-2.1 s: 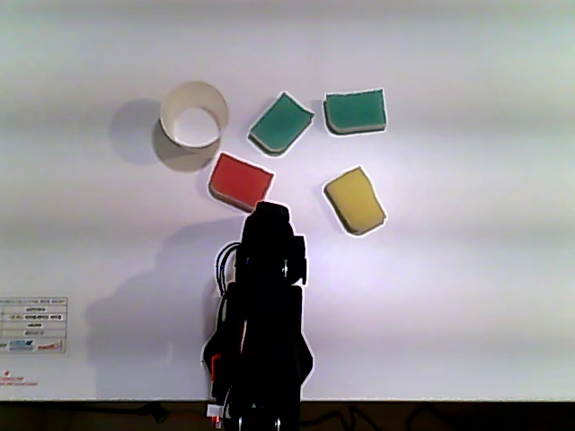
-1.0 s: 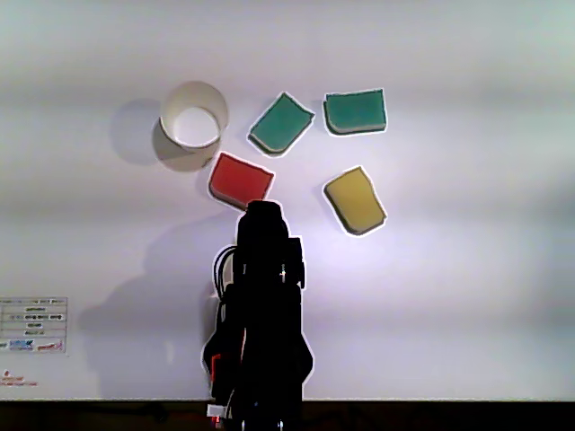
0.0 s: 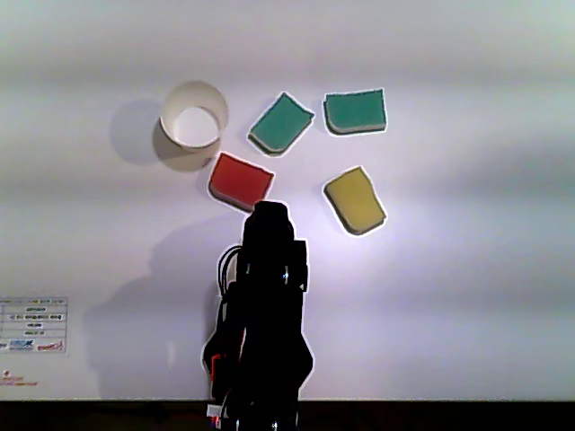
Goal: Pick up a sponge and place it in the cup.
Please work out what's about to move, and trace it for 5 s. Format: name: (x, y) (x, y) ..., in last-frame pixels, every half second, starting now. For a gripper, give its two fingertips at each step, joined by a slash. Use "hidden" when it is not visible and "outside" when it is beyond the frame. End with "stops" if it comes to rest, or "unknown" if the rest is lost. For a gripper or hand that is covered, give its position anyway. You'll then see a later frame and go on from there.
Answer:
black robot gripper: (264, 218)/(273, 218) (265, 205)/(275, 207) (274, 175)/(284, 177) (287, 138)/(297, 141) (317, 110)/(330, 114) (341, 96)/(363, 103) (325, 97)/(361, 110) (320, 100)/(366, 115) (326, 98)/(381, 117) (329, 93)/(389, 114) (331, 94)/(387, 113)

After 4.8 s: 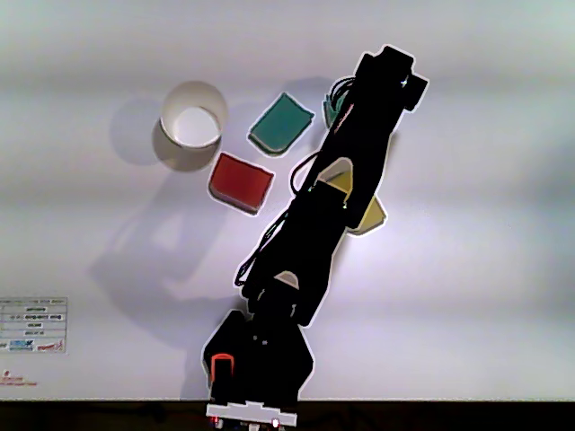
green sponge: (356, 111) (358, 108) hidden hidden hidden (261, 74) (234, 88) (217, 98) (211, 104) (204, 110) (197, 117)
black robot gripper: (329, 93)/(389, 114) (334, 96)/(385, 112) (348, 98)/(384, 110) (342, 82)/(377, 94) (295, 78)/(330, 90) (247, 75)/(282, 86) (222, 89)/(257, 98) (206, 99)/(241, 107) (199, 104)/(236, 112) (191, 109)/(232, 116) (184, 114)/(227, 121)

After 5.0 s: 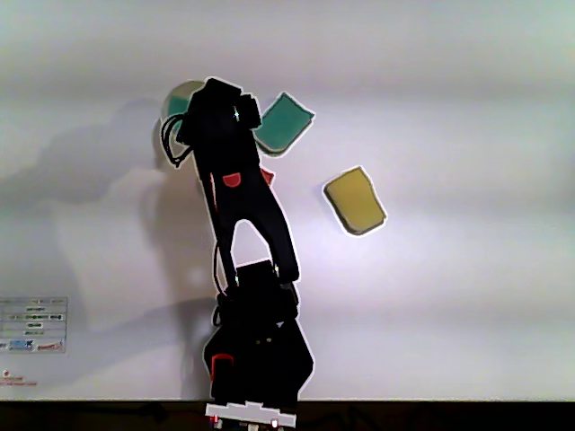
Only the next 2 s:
black robot gripper: (184, 114)/(227, 121) (193, 105)/(237, 112) (203, 106)/(246, 114) (213, 114)/(256, 123) (222, 122)/(265, 131)

